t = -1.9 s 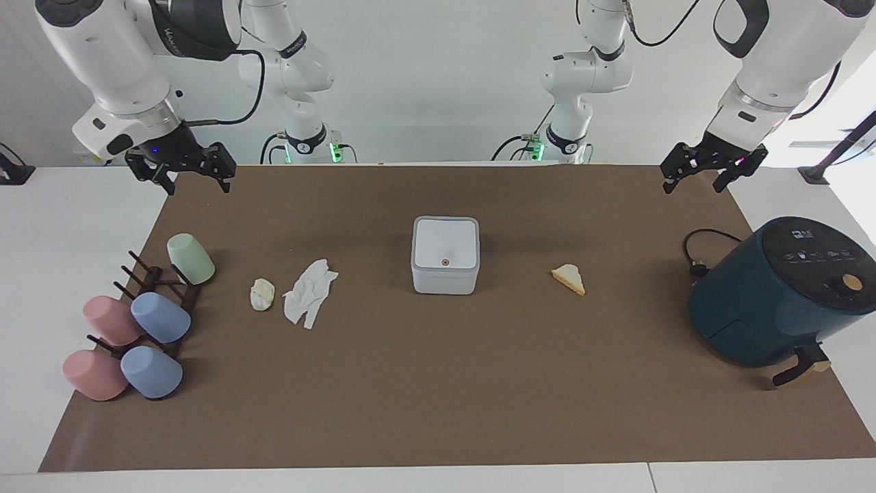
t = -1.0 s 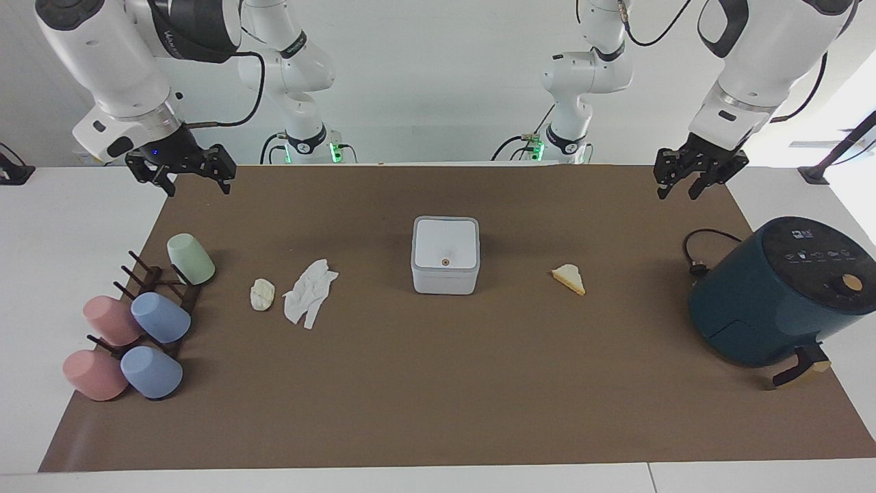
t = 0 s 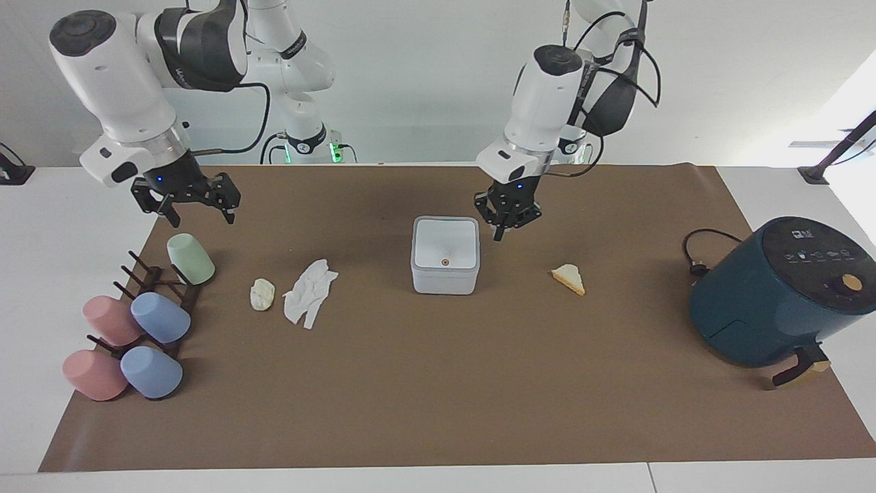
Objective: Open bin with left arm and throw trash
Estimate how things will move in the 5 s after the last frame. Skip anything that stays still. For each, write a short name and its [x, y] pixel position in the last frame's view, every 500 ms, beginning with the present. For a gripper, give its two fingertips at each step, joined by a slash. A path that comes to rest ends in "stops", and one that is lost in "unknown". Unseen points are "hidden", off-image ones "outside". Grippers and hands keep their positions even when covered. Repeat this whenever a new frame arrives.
cream dumpling: [261, 294] [261, 294] [261, 294] [261, 294] [260, 294] [283, 280] [358, 251] [424, 240] [431, 251] stops
robot's left gripper: [498, 239]/[498, 239] [452, 266]/[452, 266] [446, 258]/[447, 258] [514, 209]/[514, 209] [594, 209]/[606, 208] [643, 194]/[685, 191] [668, 179]/[713, 175] [627, 217]/[665, 207] [575, 252]/[593, 227] [565, 278]/[567, 248] [559, 288]/[553, 258]
robot's right gripper: [179, 222]/[229, 219] [212, 280]/[255, 273] [235, 288]/[266, 283] [243, 293]/[264, 289] [256, 293]/[261, 292] [261, 281]/[262, 281] [376, 240]/[378, 240] [436, 233]/[437, 234] [425, 228]/[444, 232] [350, 257]/[391, 257] [298, 270]/[334, 270]

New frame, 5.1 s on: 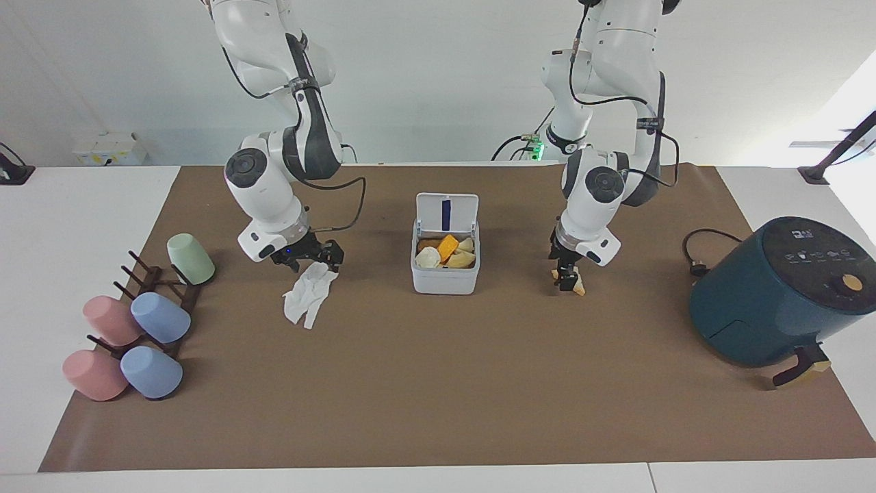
crumpled white tissue: [309, 292] [309, 292] [308, 294] [303, 296] [298, 288] [296, 280] [319, 273] [377, 246] [426, 231] [450, 230] [451, 245]
triangular bread piece: [569, 279] [576, 275] [578, 266] [511, 252] [469, 246] [445, 259] stops
robot's left gripper: [558, 287]/[552, 260] [559, 277]/[558, 274] [559, 265]/[559, 262] [495, 243]/[496, 241] [445, 238]/[445, 236] [440, 243]/[444, 226] [475, 236]/[489, 212] [543, 234]/[571, 219] [610, 228]/[648, 220] [663, 195]/[706, 189] [668, 182]/[713, 178]
robot's right gripper: [298, 270]/[335, 270] [298, 268]/[334, 268] [306, 272]/[329, 273] [313, 273]/[314, 273] [305, 265]/[306, 265] [302, 249]/[303, 249] [339, 235]/[340, 235] [405, 215]/[406, 216] [454, 206]/[455, 207] [476, 211]/[477, 211] [471, 219]/[474, 225]

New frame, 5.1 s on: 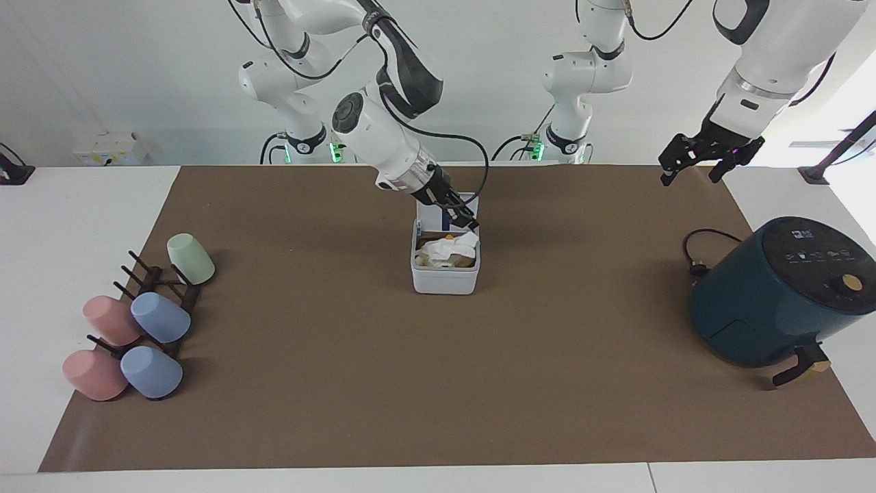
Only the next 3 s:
robot's right gripper: [470, 218]/[474, 227] [439, 218]/[461, 236] [371, 228]/[410, 235] [295, 223]/[341, 223] [220, 181]/[271, 183] [208, 181]/[258, 181] [209, 183]/[258, 182]

